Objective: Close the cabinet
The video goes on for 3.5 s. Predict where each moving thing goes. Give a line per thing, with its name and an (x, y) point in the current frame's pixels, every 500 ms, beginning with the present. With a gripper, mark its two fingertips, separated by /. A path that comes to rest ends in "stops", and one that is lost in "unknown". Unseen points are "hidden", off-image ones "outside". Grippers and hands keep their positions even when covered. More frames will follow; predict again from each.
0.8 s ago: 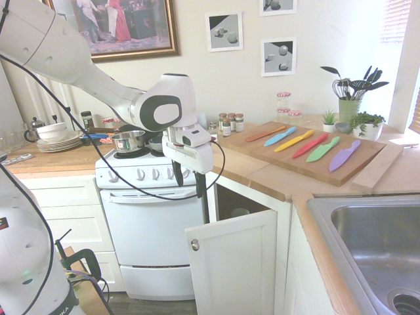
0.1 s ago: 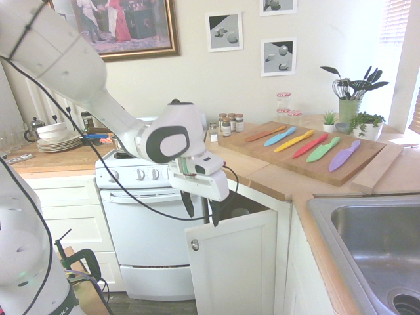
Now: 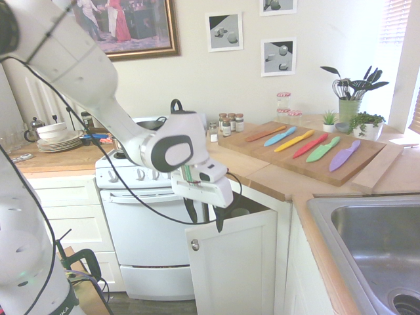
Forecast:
white cabinet door with silver knob: (234, 273) (234, 273) (234, 273) (234, 273) (234, 273) (234, 272) (234, 268) (234, 264)
robot gripper: (196, 224)/(219, 232) (214, 245)/(241, 251) (217, 245)/(241, 249) (218, 244)/(234, 247) (220, 243)/(227, 244) (216, 237)/(220, 237) (211, 226)/(214, 227) (211, 219)/(214, 219)

